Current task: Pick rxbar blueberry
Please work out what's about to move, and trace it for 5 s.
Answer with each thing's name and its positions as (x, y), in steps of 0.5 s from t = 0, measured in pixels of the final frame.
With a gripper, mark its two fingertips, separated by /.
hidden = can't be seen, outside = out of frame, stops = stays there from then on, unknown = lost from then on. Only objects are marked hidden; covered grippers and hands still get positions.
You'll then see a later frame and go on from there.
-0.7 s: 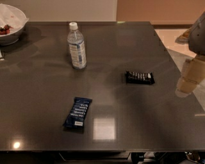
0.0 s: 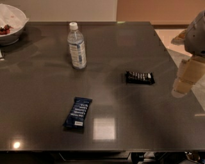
blue RXBAR snack bar: (78, 113) (78, 113) (78, 113) (78, 113) (78, 113) (78, 113) (78, 113) (78, 113) (78, 113) (78, 113) (84, 111)
robot gripper: (172, 43)/(177, 96) (148, 51)/(155, 102) (123, 59)/(133, 109) (101, 66)/(120, 112) (84, 74)/(112, 115) (70, 83)/(107, 117) (61, 93)/(104, 119) (60, 101)/(100, 121) (64, 108)/(91, 119) (70, 112)/(85, 117) (75, 110)/(90, 116)

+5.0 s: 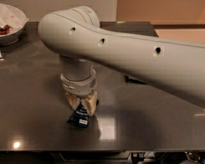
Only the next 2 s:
blue RXBAR snack bar: (84, 111) (87, 103) (89, 94) (91, 85) (93, 75)
robot gripper: (75, 110)/(90, 116) (78, 101)/(93, 108) (80, 92)/(96, 99) (82, 81)/(98, 89) (83, 70)/(100, 79)

